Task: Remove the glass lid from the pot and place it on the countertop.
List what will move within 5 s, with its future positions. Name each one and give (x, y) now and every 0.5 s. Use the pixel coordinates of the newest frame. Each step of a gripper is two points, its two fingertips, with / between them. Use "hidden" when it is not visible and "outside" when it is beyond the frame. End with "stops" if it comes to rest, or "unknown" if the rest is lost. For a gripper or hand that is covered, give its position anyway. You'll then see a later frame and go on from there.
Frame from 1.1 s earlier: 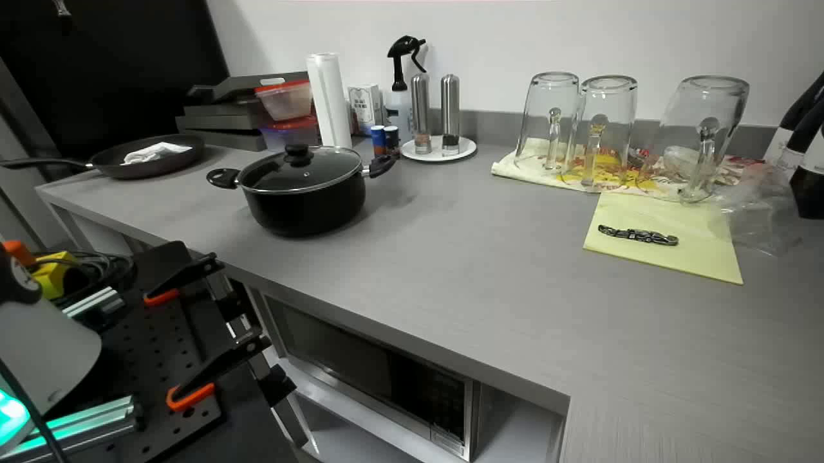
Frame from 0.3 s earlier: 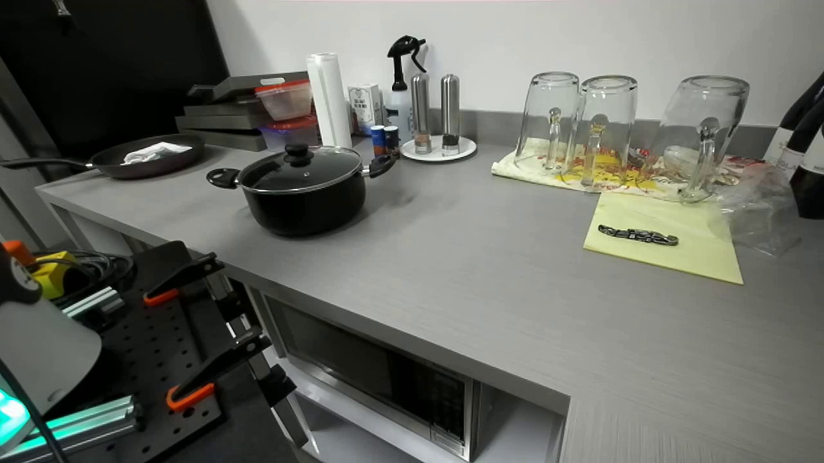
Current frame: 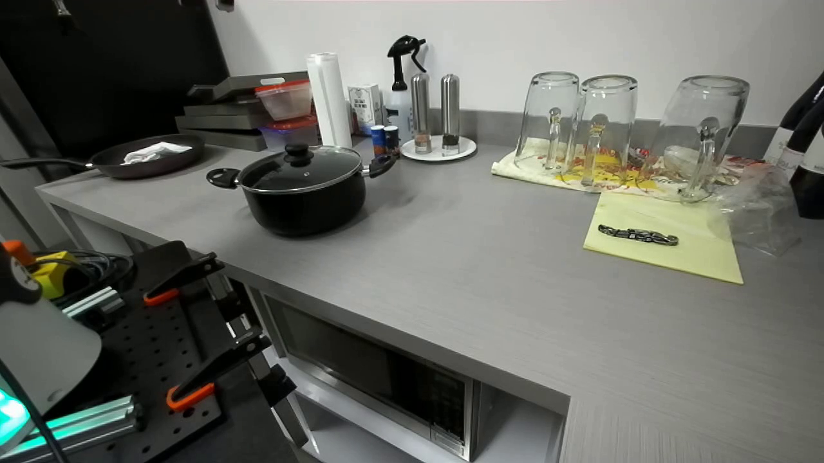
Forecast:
glass lid with black knob: (300, 168) (300, 168) (300, 168) (300, 168) (300, 168) (301, 167) (304, 154) (327, 129) (398, 149) (432, 215) (422, 253)
gripper: (227, 12)/(193, 11) (289, 80)/(255, 75) (312, 129)/(279, 122) (312, 149)/(278, 144) (312, 156)/(282, 152) (308, 155)/(289, 152) (309, 138)/(289, 137) (329, 105)/(309, 104) (401, 132)/(382, 125) (433, 199)/(418, 187) (421, 241)/(411, 227)

